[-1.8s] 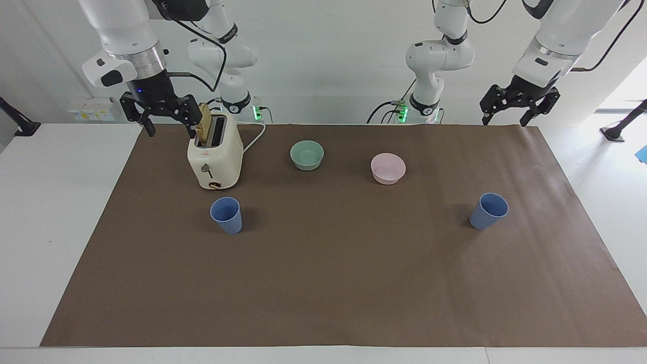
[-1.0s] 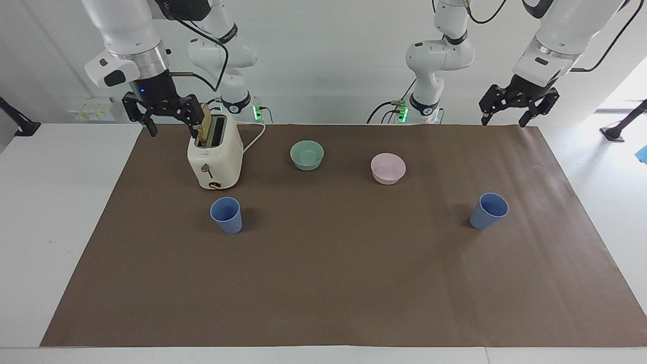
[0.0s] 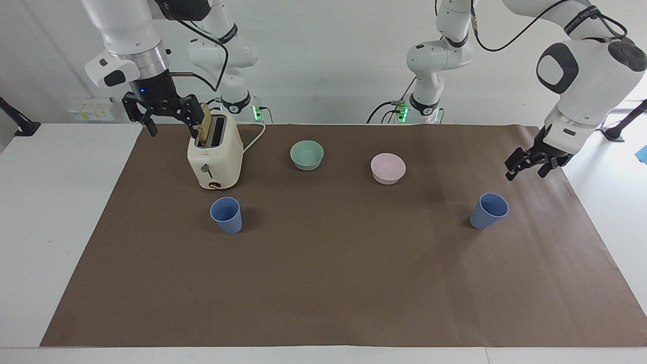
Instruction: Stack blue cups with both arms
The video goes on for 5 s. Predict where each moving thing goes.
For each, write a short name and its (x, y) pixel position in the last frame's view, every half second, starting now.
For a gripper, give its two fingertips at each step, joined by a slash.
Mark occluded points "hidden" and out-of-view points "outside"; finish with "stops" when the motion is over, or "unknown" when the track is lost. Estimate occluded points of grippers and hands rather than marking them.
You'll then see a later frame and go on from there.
blue cup: (488, 210) (488, 210) (488, 210) (488, 211) (490, 214) (451, 215) (392, 212) (367, 212) (353, 219) stops
robot's left gripper: (512, 181)/(541, 177) (508, 198)/(534, 193) (499, 212)/(523, 207) (494, 212)/(512, 208) (503, 213)/(504, 213) (474, 217)/(475, 217) (391, 207)/(392, 206) (371, 214)/(372, 214) (360, 220)/(361, 220) (358, 224)/(377, 219) (394, 209)/(424, 204)
robot's right gripper: (156, 134)/(194, 136) (156, 134)/(194, 136) (156, 134)/(194, 136) (156, 134)/(194, 136) (156, 134)/(194, 136) (156, 134)/(194, 136) (157, 133)/(194, 135) (156, 133)/(194, 135) (156, 133)/(193, 135) (157, 133)/(194, 135) (162, 154)/(198, 156)

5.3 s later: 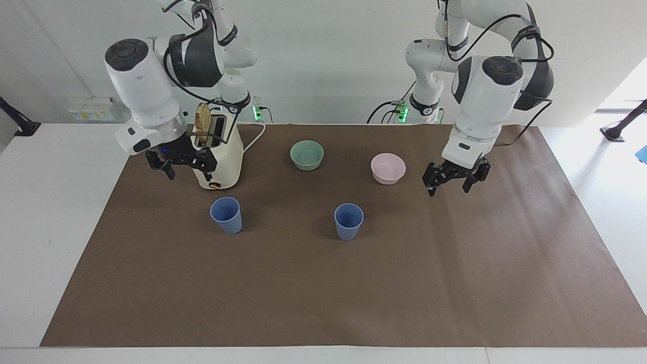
blue cup: (226, 214) (226, 214) (226, 214) (226, 214) (227, 215) (236, 216) (265, 216) (314, 209) (340, 208) (355, 207) (353, 208)
robot's left gripper: (435, 194)/(466, 190) (470, 176)/(504, 175) (484, 147)/(520, 147) (490, 126)/(526, 127) (493, 124)/(529, 125) stops
robot's right gripper: (174, 178)/(208, 179) (191, 205)/(221, 206) (196, 210)/(226, 211) (201, 212)/(224, 212) (212, 213)/(214, 213) (218, 214)/(220, 214) (246, 211)/(248, 211) (304, 200)/(306, 200) (330, 197)/(331, 196) (338, 202)/(340, 202) (336, 204)/(337, 204)

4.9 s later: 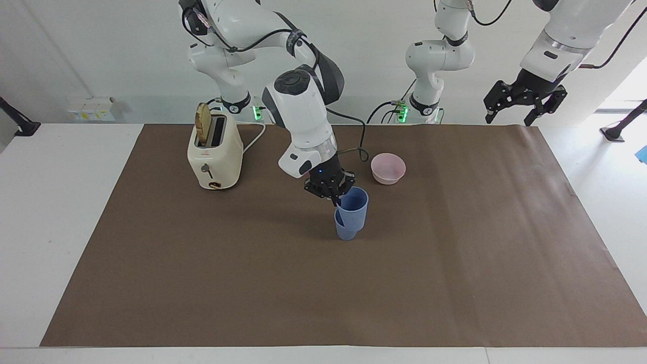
robot's right gripper: (336, 204)/(338, 204) (335, 203)/(337, 203) (336, 198)/(338, 198) (334, 199)/(336, 199) (331, 201)/(333, 201) (330, 205)/(332, 205) (331, 212)/(333, 211) (321, 212)/(341, 210) (301, 215)/(332, 214) (256, 205)/(290, 206) (201, 174)/(239, 175)

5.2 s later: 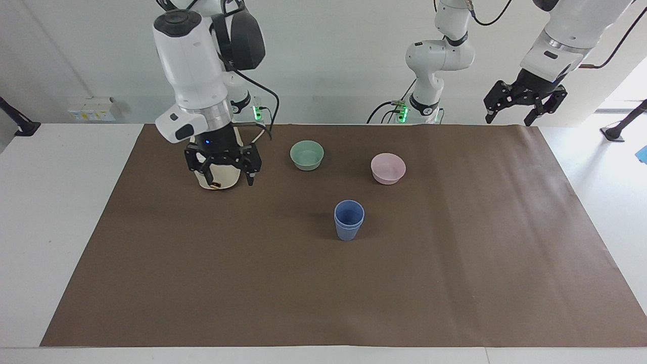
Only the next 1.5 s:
robot's right gripper: (190, 162)/(228, 163) (167, 133)/(206, 135) (165, 125)/(203, 127) unknown

